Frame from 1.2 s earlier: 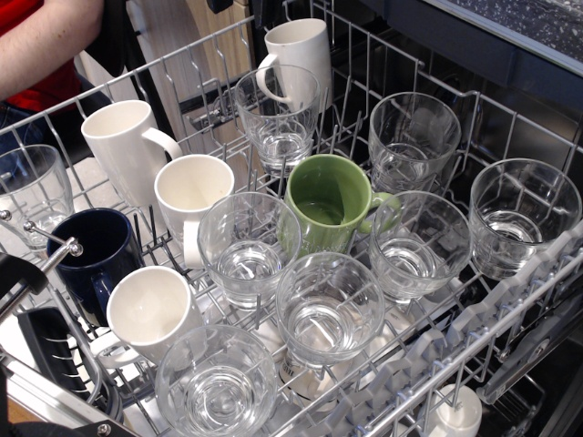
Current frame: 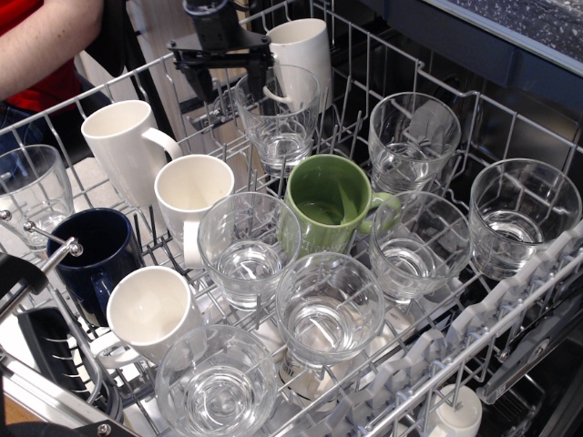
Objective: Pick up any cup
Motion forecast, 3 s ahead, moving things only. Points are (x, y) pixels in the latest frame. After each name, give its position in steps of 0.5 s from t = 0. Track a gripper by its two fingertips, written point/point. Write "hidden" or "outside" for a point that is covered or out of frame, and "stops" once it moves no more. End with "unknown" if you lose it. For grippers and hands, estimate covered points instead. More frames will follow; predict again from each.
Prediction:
clear drinking glass: (280, 117) (280, 117) (280, 117) (280, 118) (281, 119) (280, 112) (279, 84)
black robot gripper: (209, 102)/(259, 100) (217, 102)/(270, 100) (219, 105)/(271, 104) (226, 115)/(264, 111) (233, 126)/(249, 115) (233, 116)/(247, 103) (230, 86)/(243, 74)

